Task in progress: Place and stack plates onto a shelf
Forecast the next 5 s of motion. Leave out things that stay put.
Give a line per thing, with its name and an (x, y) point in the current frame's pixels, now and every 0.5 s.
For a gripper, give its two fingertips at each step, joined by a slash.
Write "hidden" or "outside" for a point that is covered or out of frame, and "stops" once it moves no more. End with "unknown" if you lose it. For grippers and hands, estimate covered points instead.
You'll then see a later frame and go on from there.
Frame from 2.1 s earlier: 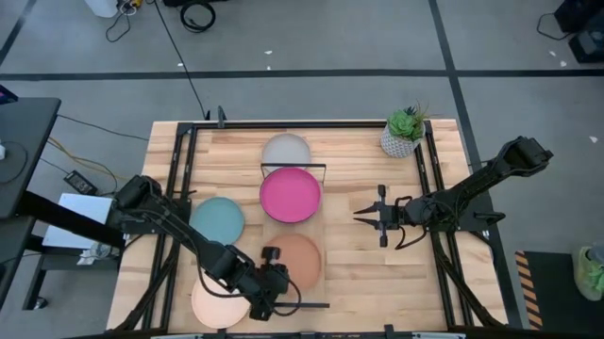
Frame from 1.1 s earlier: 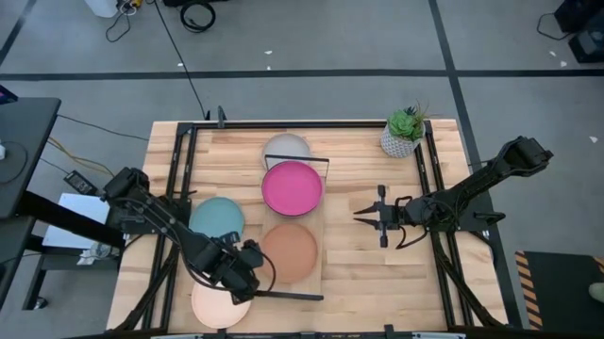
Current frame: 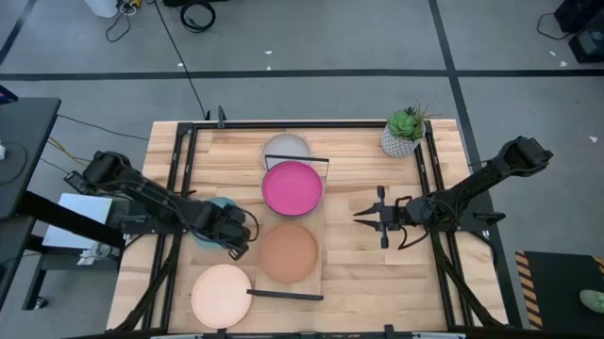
teal plate: (216, 223) (216, 223) (239, 227) (262, 231) (268, 237) (282, 247) (290, 252) (289, 253) (287, 253) (292, 250) (293, 250)
robot's left gripper: (232, 239)/(233, 240) (234, 238)/(240, 244) (235, 241)/(235, 242) (250, 259)/(250, 260) (247, 258)/(246, 259) (254, 258)/(254, 258) (264, 264)/(263, 264) (264, 265)/(264, 265) (263, 267)/(262, 268) (270, 263)/(267, 266) (270, 258)/(268, 260)

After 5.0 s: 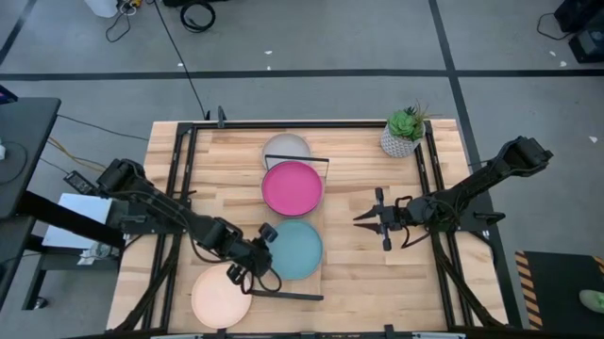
pale peach plate: (222, 296) (222, 296) (222, 296) (220, 296) (217, 298) (213, 298) (212, 284) (232, 260) (274, 249) (293, 245) (293, 250)
robot's left gripper: (270, 258)/(268, 260) (256, 255)/(255, 257) (225, 265)/(225, 268) (215, 265)/(216, 273) (215, 266)/(215, 271) (215, 269)/(215, 269) (213, 257)/(213, 257) (218, 217)/(218, 217) (259, 222)/(259, 223) (273, 224)/(273, 224) (273, 229)/(273, 229)

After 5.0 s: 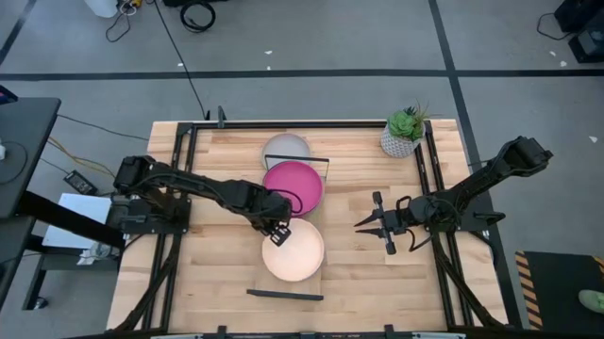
gray plate: (286, 155) (286, 155) (286, 155) (286, 155) (286, 155) (286, 155) (286, 155) (286, 155) (283, 155) (271, 156) (258, 156)
robot's left gripper: (273, 229)/(273, 229) (273, 229)/(277, 233) (274, 228)/(278, 233) (263, 208)/(266, 213) (272, 152)/(275, 154) (264, 128)/(268, 129) (277, 134)/(284, 137) (275, 143)/(282, 150) (264, 148)/(271, 153) (239, 150)/(247, 154) (227, 144)/(234, 147)

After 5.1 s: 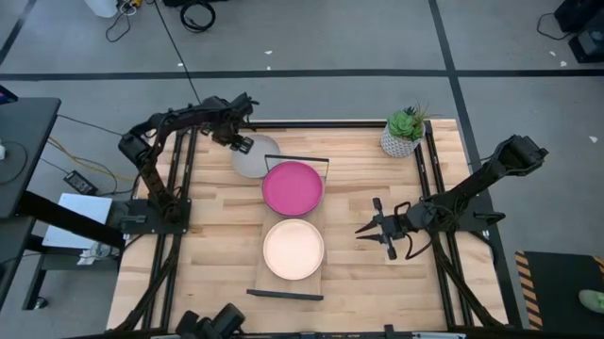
gray plate: (256, 156) (255, 156) (253, 161) (251, 142) (261, 142) (267, 200) (279, 238) (286, 246) (292, 248) stops
robot's left gripper: (228, 145)/(234, 148) (228, 153)/(234, 156) (232, 156)/(233, 156) (229, 131)/(230, 131) (234, 116)/(234, 116) (250, 180)/(250, 180) (255, 222)/(255, 222) (265, 233)/(265, 233) (271, 235)/(272, 235) (270, 239)/(272, 239) (260, 233)/(267, 237)

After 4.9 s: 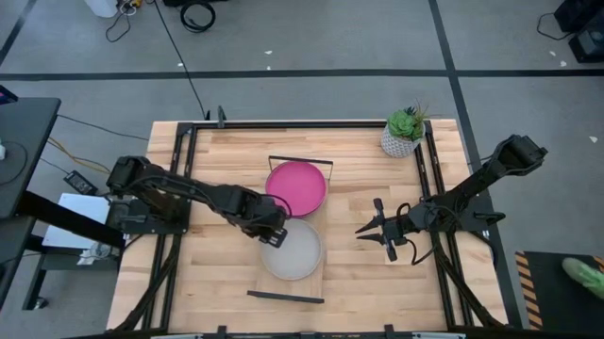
robot's left gripper: (263, 236)/(270, 239) (299, 228)/(303, 235) (298, 231)/(299, 240) (285, 230)/(285, 237) (258, 211)/(258, 218) (239, 206)/(239, 213) (227, 209)/(226, 216) (222, 212)/(220, 218) stops
robot's right gripper: (357, 238)/(355, 233) (357, 238)/(355, 233) (357, 242)/(356, 238) (366, 221)/(366, 221) (374, 197)/(374, 197) (382, 185)/(382, 185) stops

